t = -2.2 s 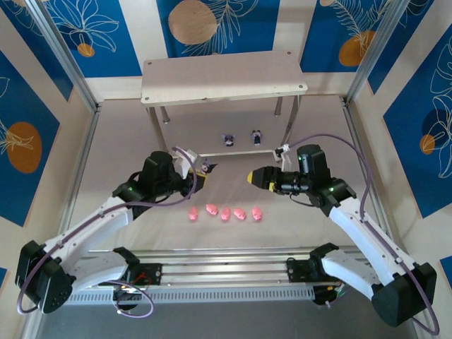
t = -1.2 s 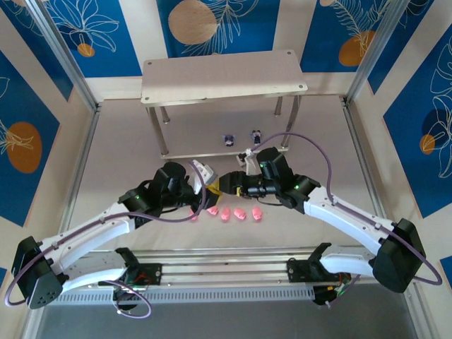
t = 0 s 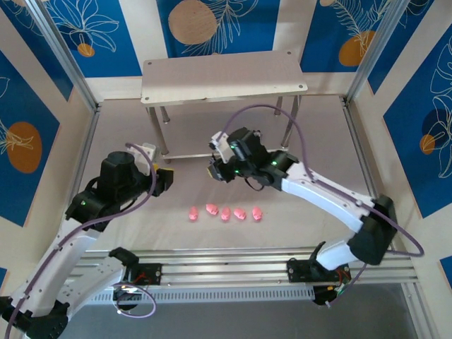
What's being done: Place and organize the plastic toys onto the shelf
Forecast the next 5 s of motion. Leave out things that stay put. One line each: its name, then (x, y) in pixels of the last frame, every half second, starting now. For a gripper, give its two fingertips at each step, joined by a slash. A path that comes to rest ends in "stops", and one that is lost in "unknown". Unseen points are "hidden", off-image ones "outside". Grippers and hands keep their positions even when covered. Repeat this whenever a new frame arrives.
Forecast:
robot's left gripper: (158, 166)/(171, 171) (145, 162)/(160, 165) (140, 161)/(156, 164) stops
robot's right gripper: (212, 168)/(217, 163) (194, 160)/(198, 154) (190, 149)/(192, 144) (189, 146)/(192, 141) (190, 145)/(193, 140) (190, 146)/(194, 140) (190, 146)/(194, 139) (190, 146)/(195, 138) (189, 149)/(197, 135) (191, 152)/(199, 138) (193, 148)/(202, 133)

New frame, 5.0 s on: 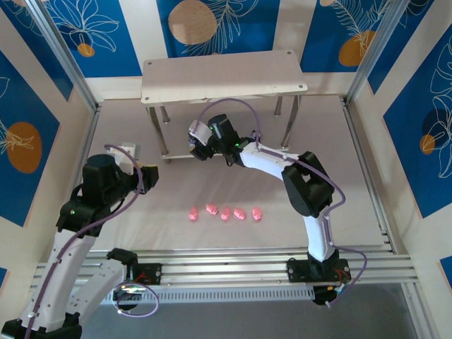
robot's left gripper: (140, 164)/(155, 167) (144, 168)/(157, 170) (152, 170)/(162, 171) stops
robot's right gripper: (193, 148)/(202, 133) (193, 149)/(203, 134) (203, 149)/(203, 149) (200, 148)/(200, 148) (201, 147)/(201, 146) (203, 155)/(203, 154) (206, 150)/(206, 149) (206, 148)/(206, 148) (203, 147)/(203, 147) (202, 143)/(202, 143) (202, 141)/(203, 141)

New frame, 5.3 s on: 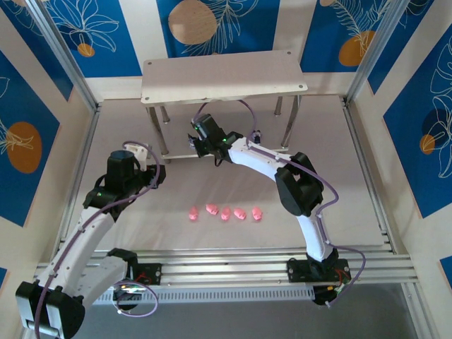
robot's left gripper: (151, 167)/(162, 167) (151, 167)/(162, 167) (151, 167)/(162, 167) (151, 167)/(162, 167) (151, 167)/(162, 167) (149, 168)/(161, 168) (175, 184)/(185, 187) (166, 188)/(178, 191) (164, 189)/(177, 192) (166, 186)/(178, 190) (167, 182)/(180, 186)
robot's right gripper: (203, 141)/(204, 140) (204, 140)/(204, 139) (204, 139)/(204, 139) (204, 138)/(205, 138) (204, 137)/(205, 137) (207, 139)/(212, 137) (251, 182)/(263, 178) (261, 219)/(274, 216) (255, 214)/(268, 212) (255, 214)/(264, 213) (262, 203)/(264, 203)

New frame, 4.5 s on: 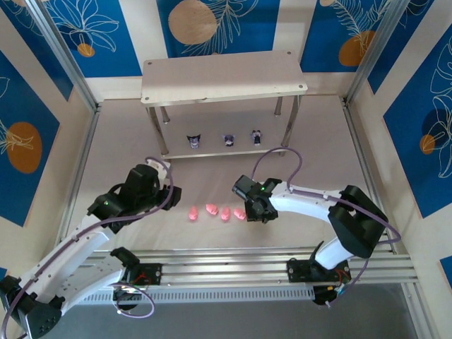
pink toy pig: hidden hidden (269, 122) (272, 70) hidden hidden hidden hidden hidden (284, 78) (284, 78)
robot's left gripper: (165, 186)/(178, 190) (166, 185)/(179, 188) (173, 163)/(185, 167) (174, 161)/(187, 165) (175, 161)/(188, 165) (176, 161)/(188, 165) (175, 161)/(188, 166) (175, 162)/(188, 166) (178, 181)/(190, 185) (182, 213)/(194, 216) (186, 213)/(196, 215)
robot's right gripper: (254, 215)/(265, 213) (260, 210)/(263, 210) (272, 119)/(275, 119) (271, 73)/(275, 73) (278, 78)/(282, 77) (286, 80)/(291, 79) (282, 80)/(291, 79) (273, 82)/(294, 80) (285, 81)/(311, 80) (273, 143)/(298, 137) (272, 147)/(296, 141)

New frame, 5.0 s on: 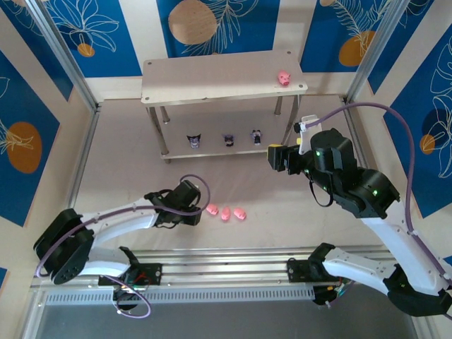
robot's left gripper: (187, 213)/(196, 216) (194, 213)/(196, 214) (189, 173)/(190, 173) (166, 94)/(167, 94) (162, 92)/(162, 92) (165, 93)/(165, 93) (161, 91)/(167, 92) (160, 87)/(167, 88) (154, 85)/(168, 87) (136, 111)/(150, 113) (157, 188)/(167, 191)
robot's right gripper: (273, 147)/(297, 141) (275, 146)/(299, 140) (273, 146)/(297, 140) (264, 143)/(287, 137) (262, 140)/(285, 134) (262, 139)/(284, 133) (263, 137)/(286, 132) (265, 136)/(287, 131) (264, 136)/(287, 132) (261, 165)/(281, 160) (243, 215)/(259, 209)

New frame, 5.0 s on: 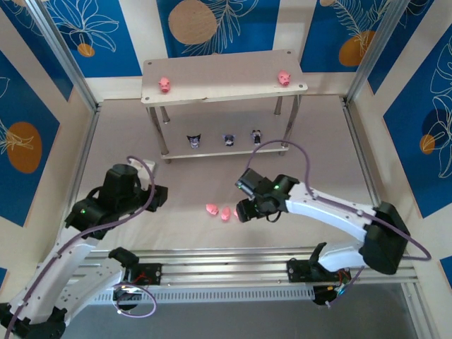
pink toy pig: (240, 213) hidden hidden hidden hidden (258, 86) (257, 85) (256, 83) hidden hidden hidden
robot's left gripper: (155, 186)/(166, 189) (161, 187)/(171, 190) (160, 186)/(171, 189) (161, 186)/(172, 189) (165, 177)/(175, 180) (169, 164)/(180, 167) stops
robot's right gripper: (244, 213)/(261, 208) (239, 218)/(252, 213) (239, 214)/(250, 209) (242, 211)/(244, 210) (241, 162)/(244, 160) (258, 79)/(263, 77) (257, 79)/(262, 77) (257, 82)/(263, 80) (253, 83)/(266, 80) (246, 80)/(266, 76) (245, 75)/(266, 71)

